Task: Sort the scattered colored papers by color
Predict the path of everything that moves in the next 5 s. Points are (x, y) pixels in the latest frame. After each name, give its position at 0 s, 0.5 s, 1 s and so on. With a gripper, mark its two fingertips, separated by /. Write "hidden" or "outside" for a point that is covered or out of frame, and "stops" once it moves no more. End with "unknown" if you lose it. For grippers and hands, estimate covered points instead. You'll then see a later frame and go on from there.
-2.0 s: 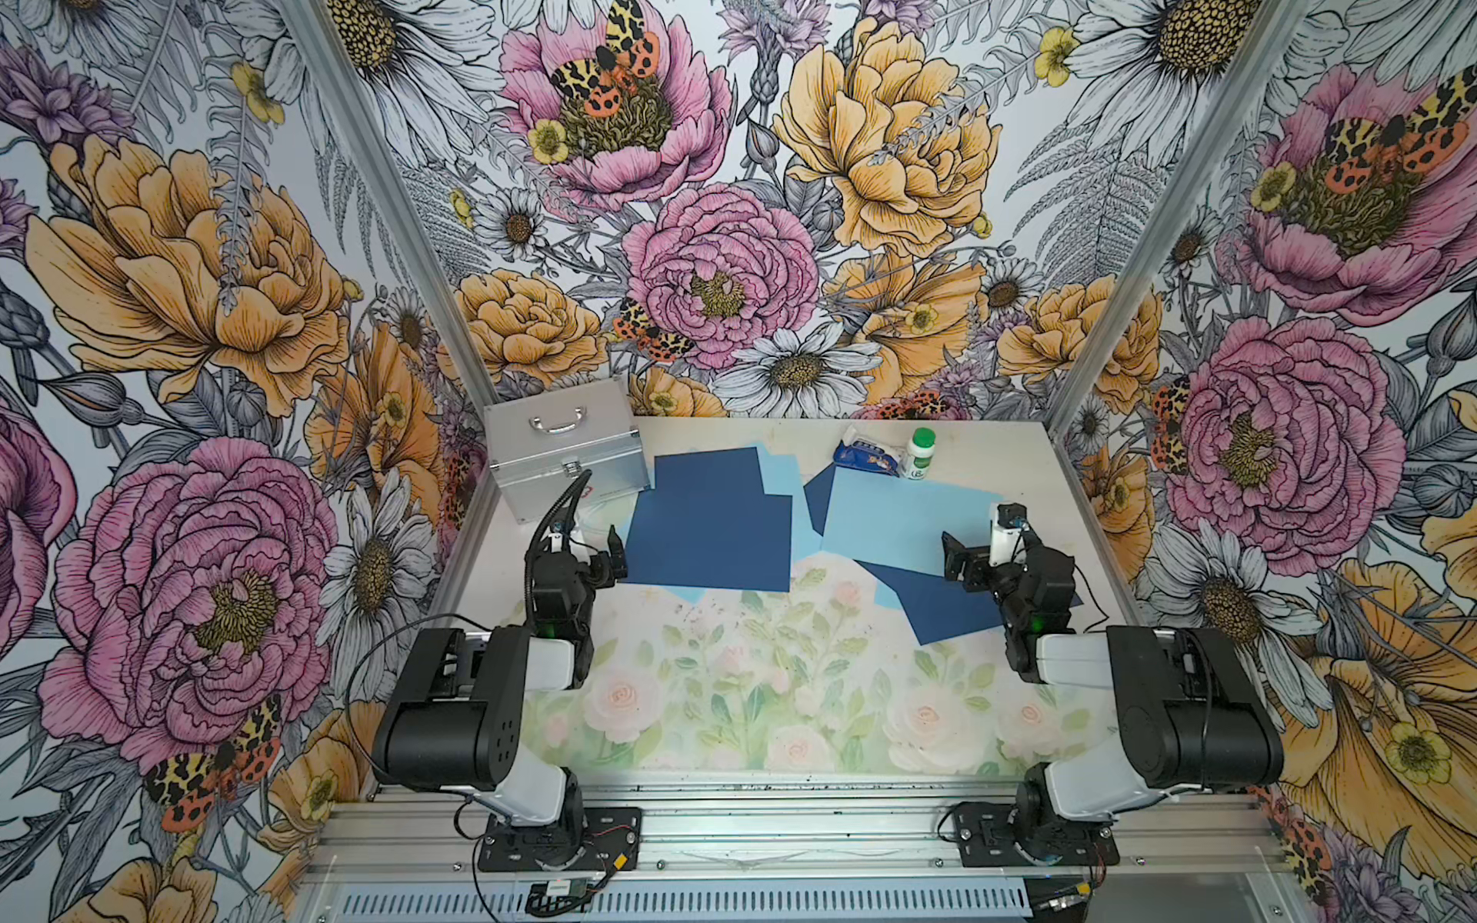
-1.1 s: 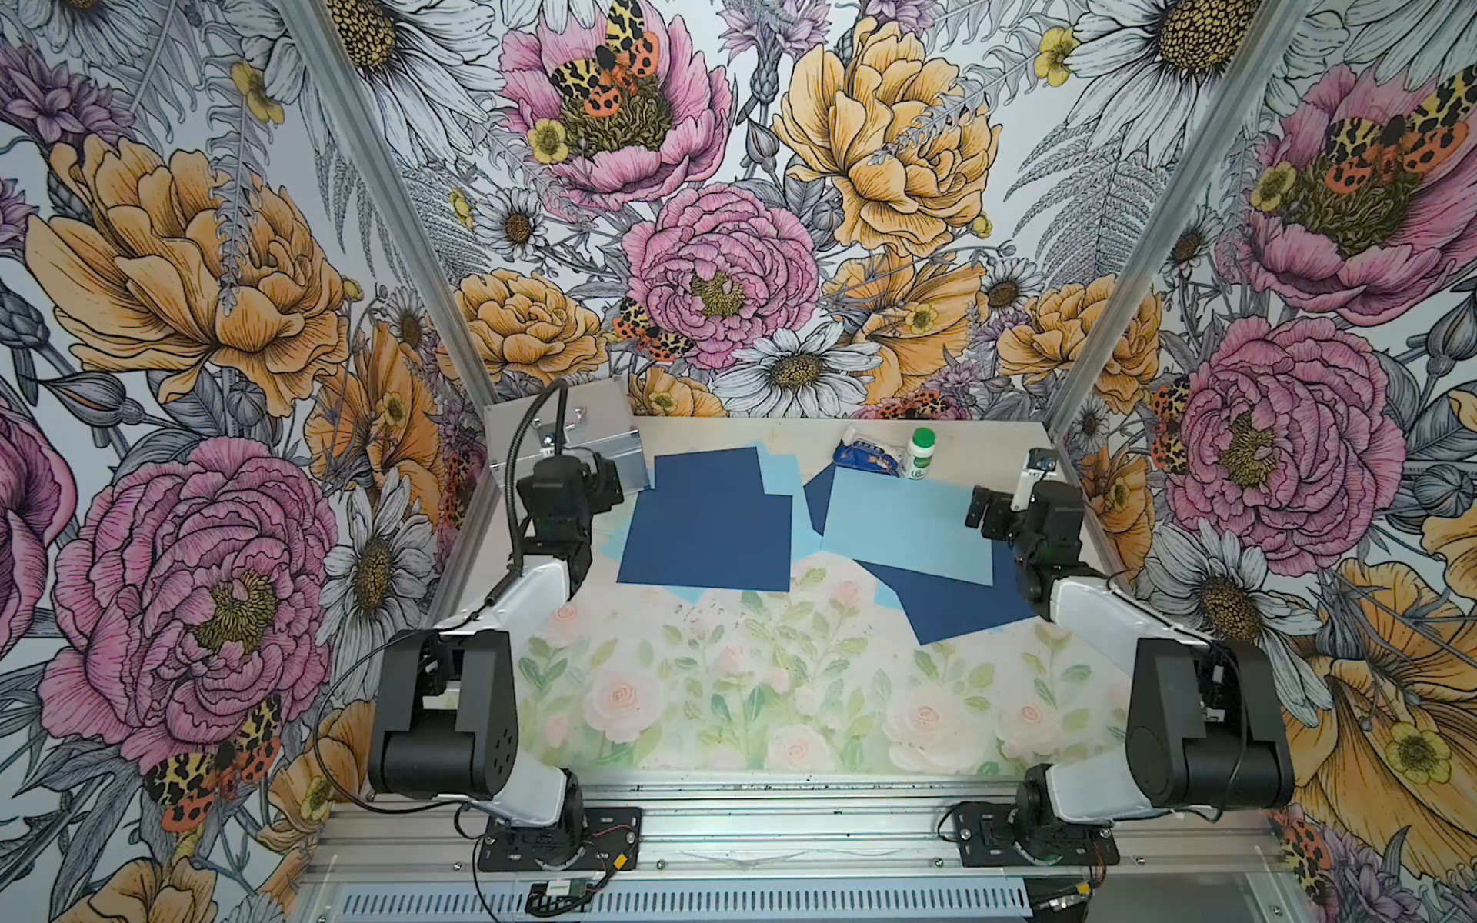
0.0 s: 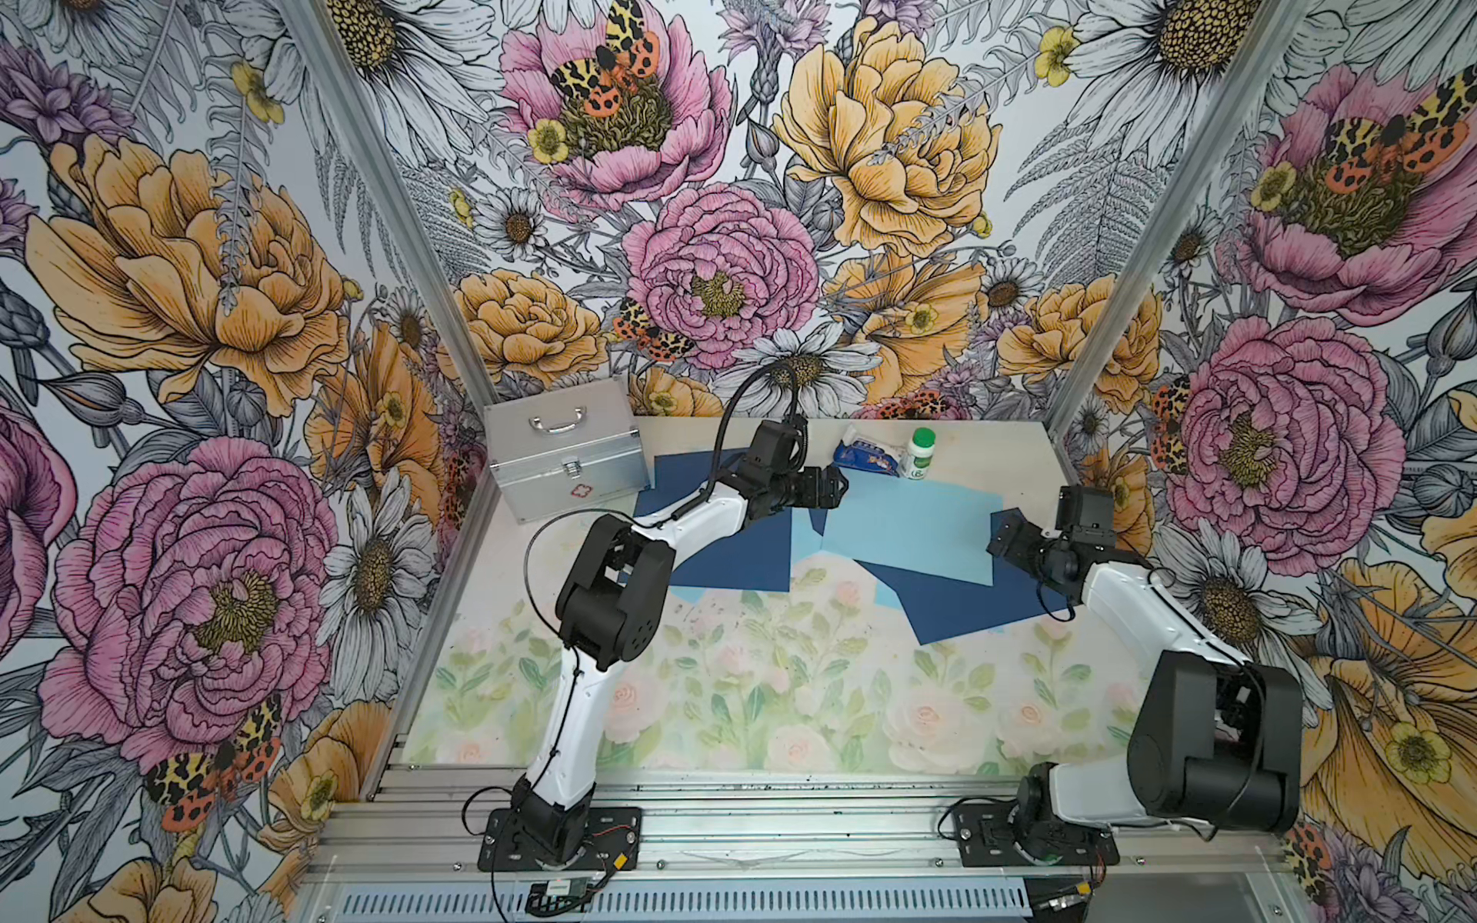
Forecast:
robot's left gripper: (802, 483)/(847, 484) (797, 484)/(836, 473) (819, 504)/(858, 492) (822, 510)/(862, 497) (833, 513)/(871, 499) (843, 518)/(880, 504) (828, 517)/(872, 511) (818, 509)/(862, 503) (832, 511)/(875, 505) (852, 516)/(893, 508) (874, 544)/(917, 536)
robot's right gripper: (997, 539)/(1048, 569) (998, 536)/(1041, 571) (983, 524)/(1016, 555) (972, 529)/(1002, 559) (957, 524)/(986, 553) (942, 521)/(973, 549) (962, 515)/(999, 542) (956, 533)/(993, 560) (938, 525)/(974, 551) stops

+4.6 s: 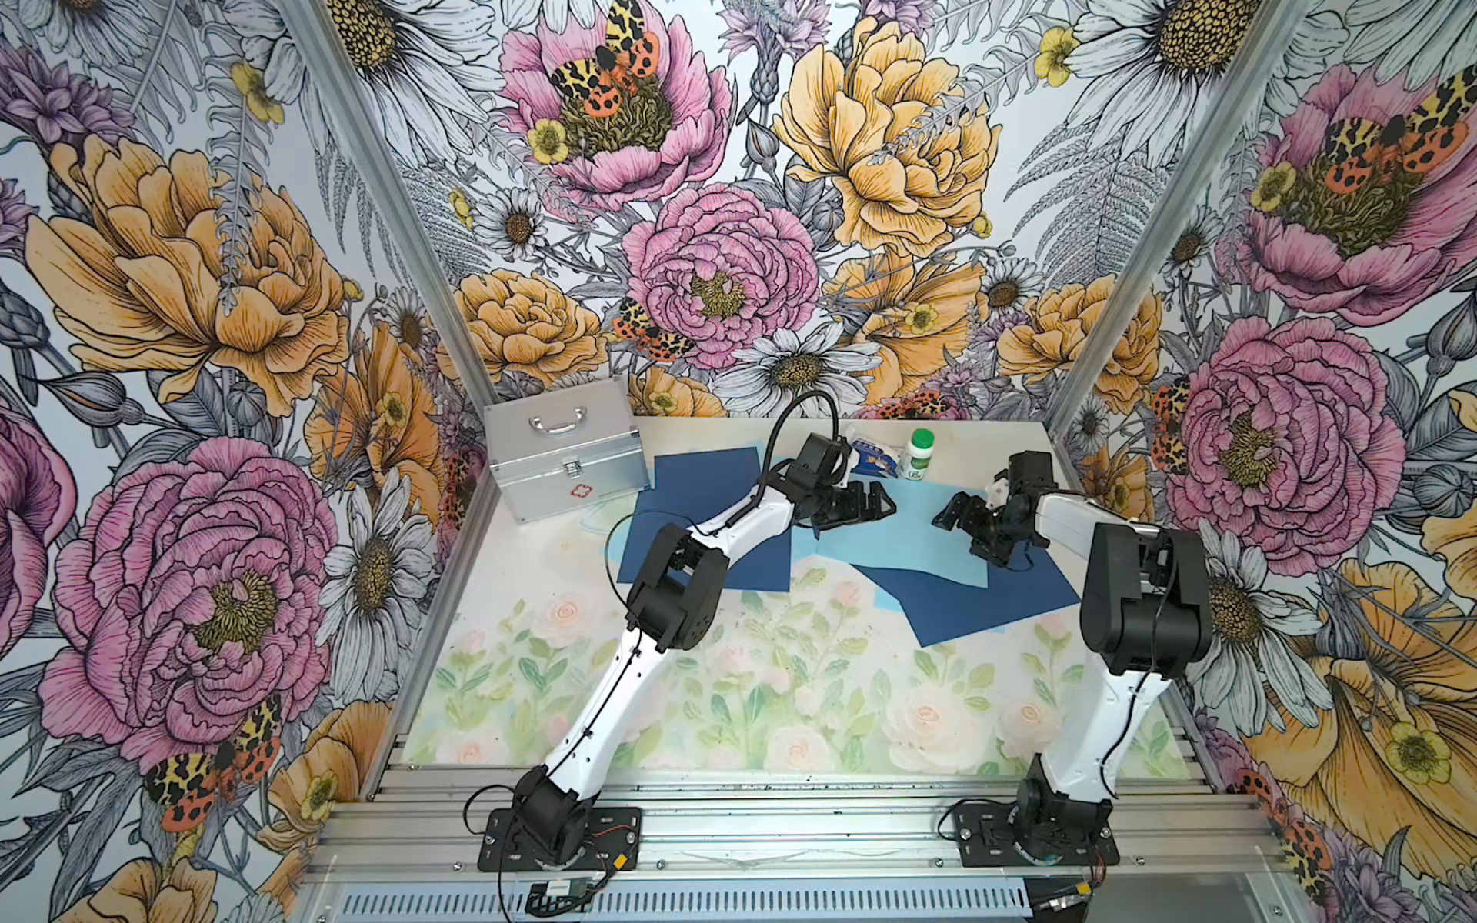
light blue paper sheet: (907, 526) (907, 526) (907, 526) (907, 526) (908, 526) (909, 526) (908, 525) (889, 528) (838, 524) (842, 500) (845, 476)
robot's left gripper: (858, 521)/(898, 512) (867, 548)/(912, 538) (887, 595)/(932, 571) (834, 574)/(873, 548) (816, 556)/(844, 531) (830, 550)/(837, 544) (841, 520)/(842, 520) (822, 517)/(823, 517) (792, 460)/(793, 460) (791, 430)/(792, 431) (790, 431)/(791, 432)
robot's right gripper: (933, 523)/(967, 549) (933, 525)/(967, 550) (932, 527)/(965, 551) (931, 527)/(964, 552) (930, 528)/(963, 553) (930, 529)/(962, 554) (928, 535)/(961, 561) (942, 518)/(979, 541) (905, 500)/(945, 506) (879, 497)/(916, 477) (894, 479)/(907, 470)

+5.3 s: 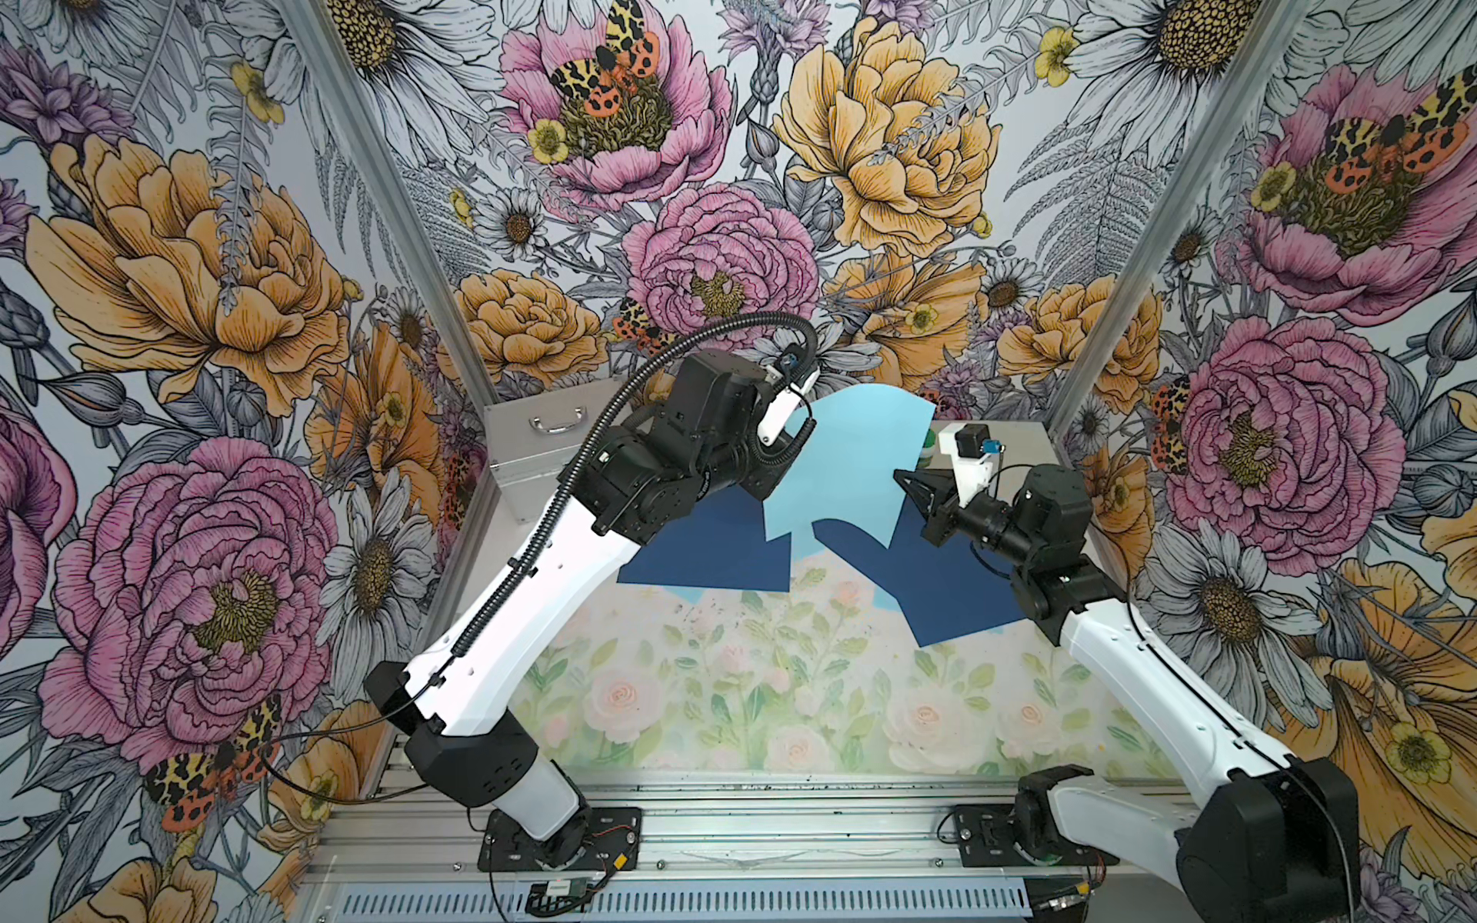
light blue paper sheet: (847, 461) (828, 472) (794, 482) (676, 538) (569, 569) (557, 590) (580, 609) (593, 620) (597, 626) stops
robot's left gripper: (779, 431)/(781, 432) (691, 408)/(757, 438) (534, 469)/(607, 451) (484, 510)/(553, 474) (465, 523)/(532, 482) (486, 532)/(548, 491) (533, 563)/(585, 522) (559, 579)/(604, 536) (583, 605)/(623, 562) (595, 618)/(633, 576) (596, 625)/(634, 583)
robot's right gripper: (894, 473)/(894, 472) (889, 467)/(890, 467) (814, 467)/(815, 466) (654, 530)/(654, 529) (560, 554)/(561, 554) (594, 594)/(595, 594) (638, 597)/(639, 597) (654, 615)/(655, 615) (659, 617)/(660, 617) (660, 618)/(660, 618) (666, 609)/(686, 608)

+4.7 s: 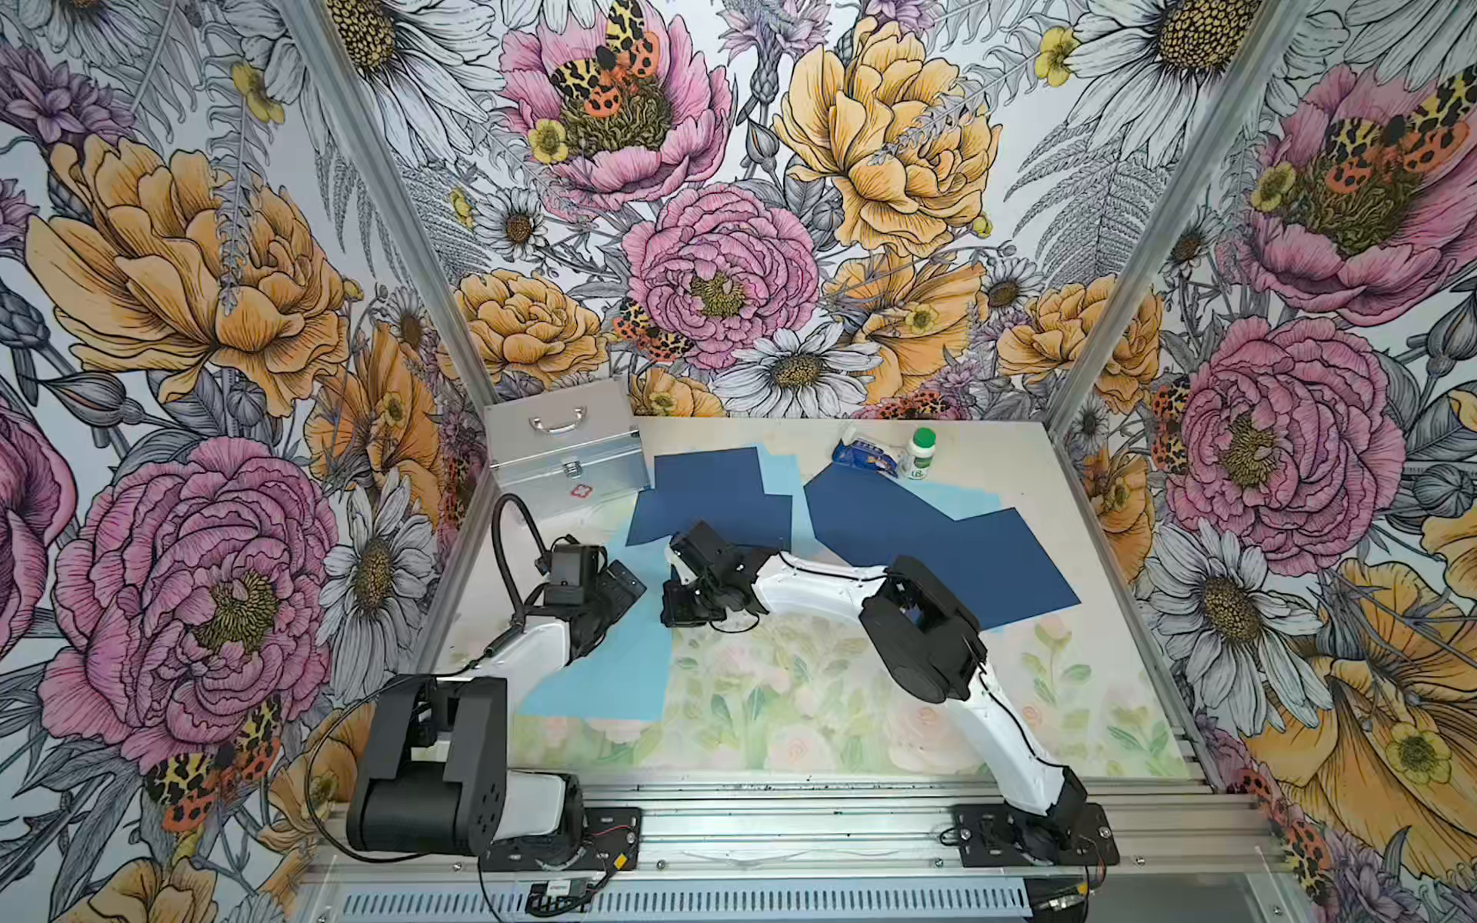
robot's left gripper: (596, 624)/(634, 582) (595, 626)/(633, 584) (612, 537)/(654, 504) (635, 510)/(678, 490) (647, 517)/(692, 500) (682, 514)/(726, 499) (719, 505)/(761, 491) (749, 504)/(790, 490) (755, 505)/(795, 489) (725, 514)/(766, 487) (666, 533)/(708, 497)
robot's right gripper: (662, 619)/(664, 619) (685, 582)/(708, 581) (764, 539)/(799, 546) (755, 539)/(794, 551) (759, 534)/(797, 550) (755, 531)/(793, 548) (754, 531)/(791, 548) (758, 535)/(782, 546) (765, 541)/(774, 545) (742, 532)/(749, 535) (693, 552)/(699, 552)

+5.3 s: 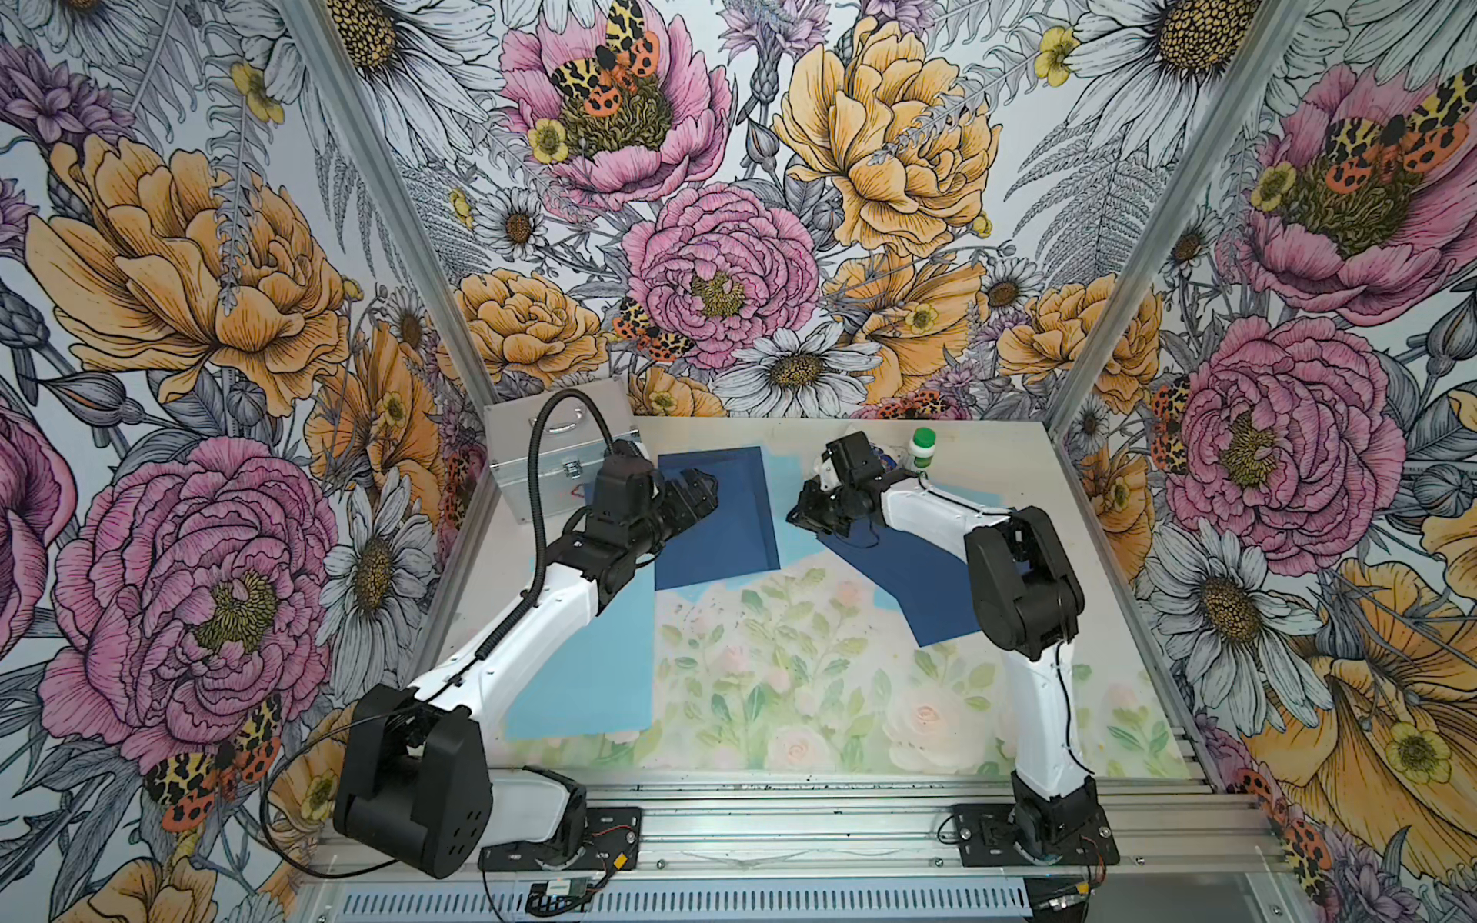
robot's left gripper: (673, 511)/(716, 481) (658, 518)/(700, 487) (606, 532)/(648, 501) (622, 531)/(661, 502) (690, 507)/(730, 486) (727, 512)/(768, 493) (618, 512)/(665, 488) (597, 541)/(643, 517) (602, 539)/(649, 517) (632, 533)/(678, 513) (670, 522)/(715, 504)
robot's right gripper: (787, 519)/(792, 522) (771, 529)/(795, 540) (746, 521)/(780, 535) (744, 527)/(781, 542) (747, 528)/(784, 542) (774, 536)/(813, 550) (776, 535)/(815, 549) (764, 532)/(803, 545) stops

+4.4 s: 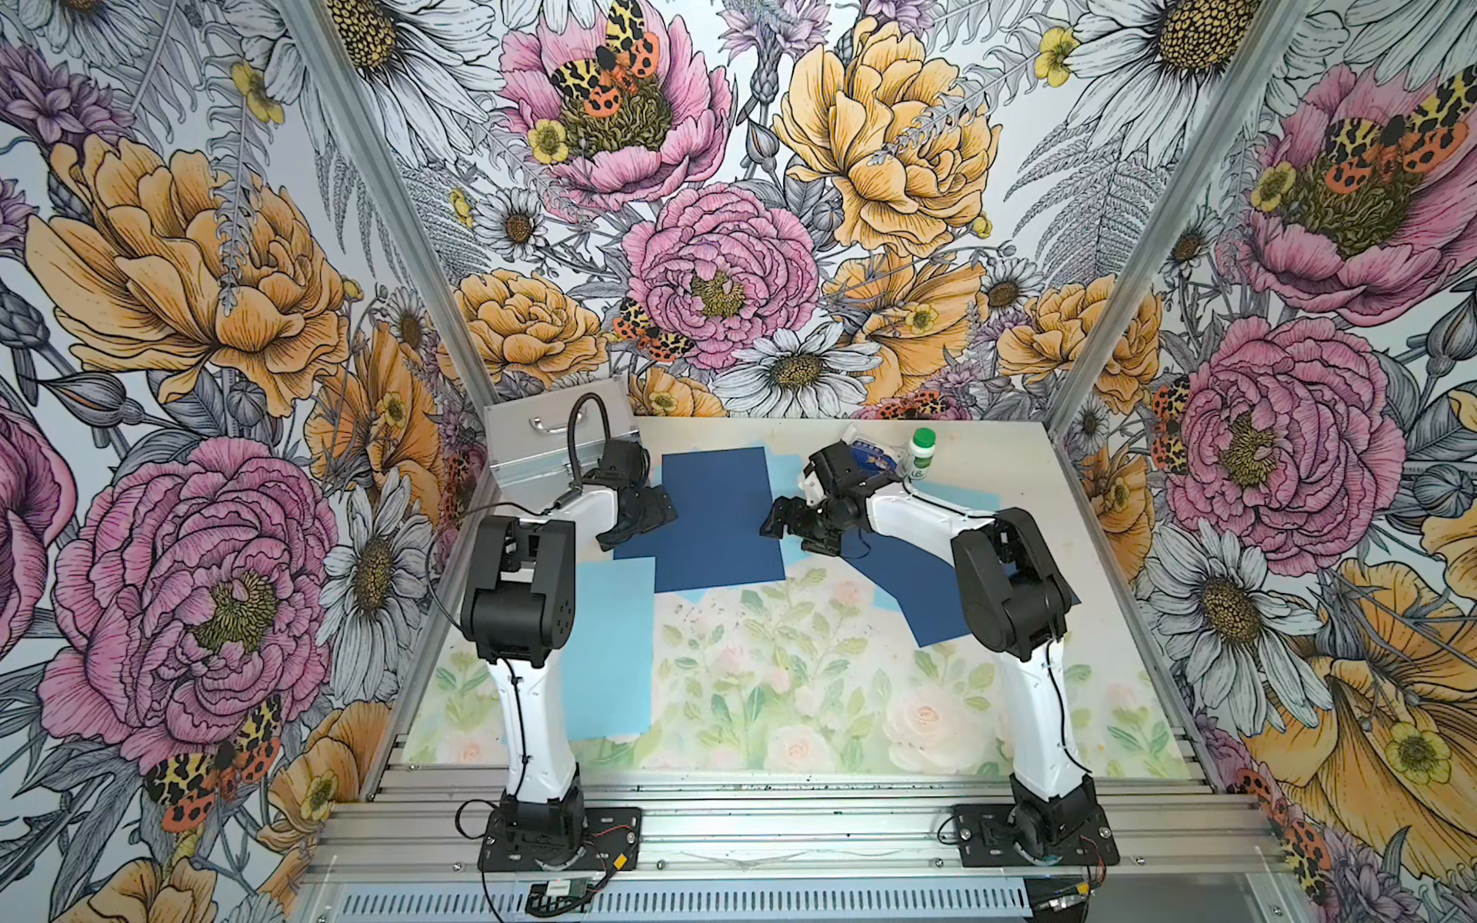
robot's left gripper: (624, 535)/(670, 514) (667, 522)/(712, 505) (639, 532)/(687, 514) (603, 546)/(651, 527) (617, 540)/(664, 520) (635, 532)/(680, 510) (642, 528)/(687, 508) (662, 519)/(706, 500) (676, 514)/(719, 496) (740, 507)/(782, 492) (751, 508)/(792, 492)
robot's right gripper: (761, 533)/(800, 546) (762, 532)/(800, 546) (759, 534)/(798, 547) (741, 542)/(781, 552) (740, 543)/(779, 553) (742, 541)/(782, 552) (737, 541)/(777, 552) (739, 547)/(752, 551) (732, 543)/(765, 552) (776, 557)/(814, 568) (749, 567)/(787, 580)

